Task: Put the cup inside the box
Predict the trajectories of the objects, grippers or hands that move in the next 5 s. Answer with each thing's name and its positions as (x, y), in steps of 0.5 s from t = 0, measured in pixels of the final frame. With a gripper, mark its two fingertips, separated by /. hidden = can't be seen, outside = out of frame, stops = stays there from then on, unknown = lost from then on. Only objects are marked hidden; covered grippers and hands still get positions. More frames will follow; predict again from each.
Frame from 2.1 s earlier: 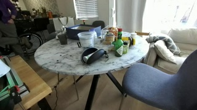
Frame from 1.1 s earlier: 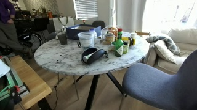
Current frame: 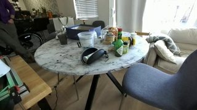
gripper: outside outside (44, 11)/(39, 11) (45, 14)/(40, 14) (60, 23)/(55, 22) (62, 23)/(57, 22) (66, 28)/(60, 26) (65, 31)/(60, 30) (64, 33)/(61, 32) (65, 34)/(62, 33) (64, 35)/(64, 34)

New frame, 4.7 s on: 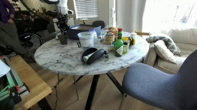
dark grey cup: (63, 39) (62, 36) (62, 33) (64, 28) (68, 16) (77, 18) (81, 19) (85, 21) (88, 22) (89, 25) (90, 28)
gripper: (65, 35)/(62, 34) (64, 34)/(64, 34) (63, 29)/(63, 29) (65, 25)/(65, 24) (69, 11)/(68, 11) (76, 14)/(76, 14) (80, 15)/(80, 15) (87, 18)/(87, 17) (88, 18)/(88, 18) (88, 24)/(88, 24) (88, 28)/(89, 28)

